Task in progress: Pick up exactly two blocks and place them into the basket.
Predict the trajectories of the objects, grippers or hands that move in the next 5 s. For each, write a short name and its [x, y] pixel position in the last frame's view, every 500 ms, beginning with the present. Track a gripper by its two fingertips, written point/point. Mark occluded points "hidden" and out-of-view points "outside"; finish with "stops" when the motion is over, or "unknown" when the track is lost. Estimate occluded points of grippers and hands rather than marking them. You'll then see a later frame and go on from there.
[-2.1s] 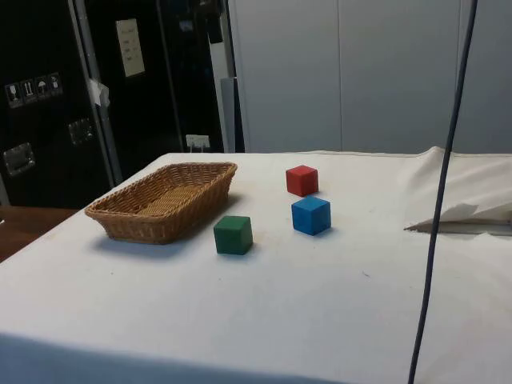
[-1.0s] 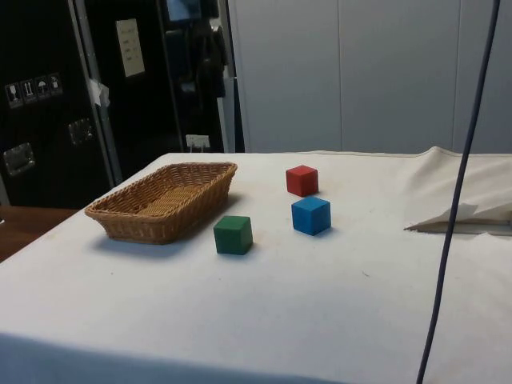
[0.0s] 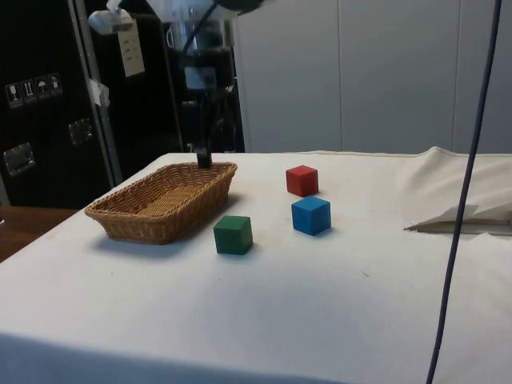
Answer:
green block: [233, 235] [233, 235] [233, 235] [233, 235] [233, 235] [233, 235] [234, 230] [225, 219] [208, 193] [190, 170] [173, 177]
robot gripper: [205, 168]/[229, 149] [209, 200]/[230, 178] [221, 221]/[238, 197] [223, 230]/[240, 205] [225, 237]/[242, 212] [226, 237]/[241, 214] [228, 235]/[238, 219] [220, 223]/[230, 208] [202, 197]/[213, 184] [183, 174]/[196, 161] [166, 181]/[179, 167]

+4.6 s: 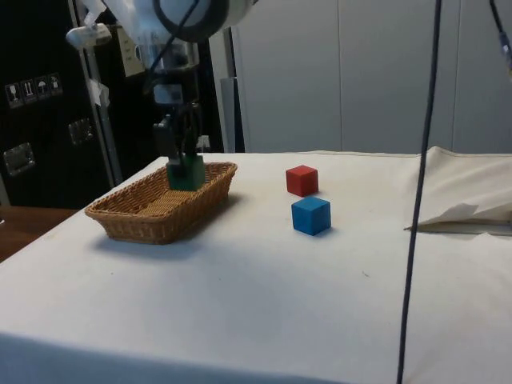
green block: [186, 173] [170, 179] [162, 188] [161, 201] [161, 206] stops
robot gripper: [179, 177]/[191, 163] [163, 183]/[176, 168] [154, 188]/[170, 172] [149, 193]/[170, 174] [153, 182]/[176, 163] [169, 169]/[192, 152] [194, 169]/[215, 151] [219, 178]/[237, 159] [240, 177]/[256, 159] [261, 169]/[275, 153] [286, 175]/[298, 159]

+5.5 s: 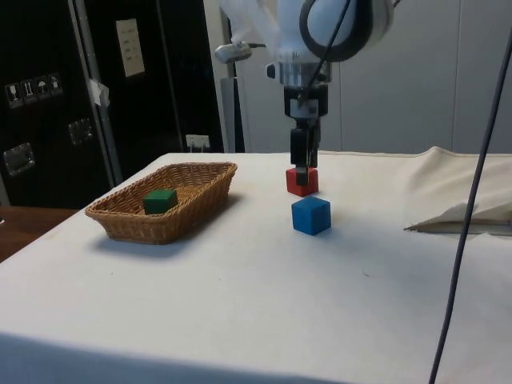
blue block: [311, 215] [311, 215] [311, 215] [311, 216] [309, 218] [306, 217] [298, 205] [290, 192] [279, 184] [255, 172] [234, 167]
robot gripper: [302, 185]/[312, 167] [304, 194]/[315, 178] [303, 205]/[316, 190] [301, 217]/[316, 202] [300, 224]/[315, 207] [301, 222]/[310, 209] [293, 209]/[302, 196] [287, 196]/[294, 183] [277, 187]/[284, 174] [252, 176]/[259, 163] [230, 170]/[238, 158]

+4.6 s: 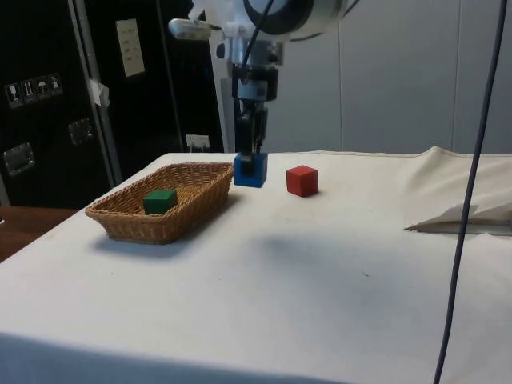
blue block: [250, 170] [230, 166] [215, 172] [206, 173] [200, 172] [197, 173] [195, 174] [193, 177] [196, 186] stops
robot gripper: [246, 174]/[254, 161] [226, 170]/[234, 157] [210, 176]/[220, 162] [200, 178]/[211, 164] [195, 177]/[206, 163] [191, 177]/[203, 164] [189, 178]/[200, 165] [187, 180]/[199, 167] [187, 185]/[203, 172] [184, 180]/[204, 166] [186, 163]/[207, 150]

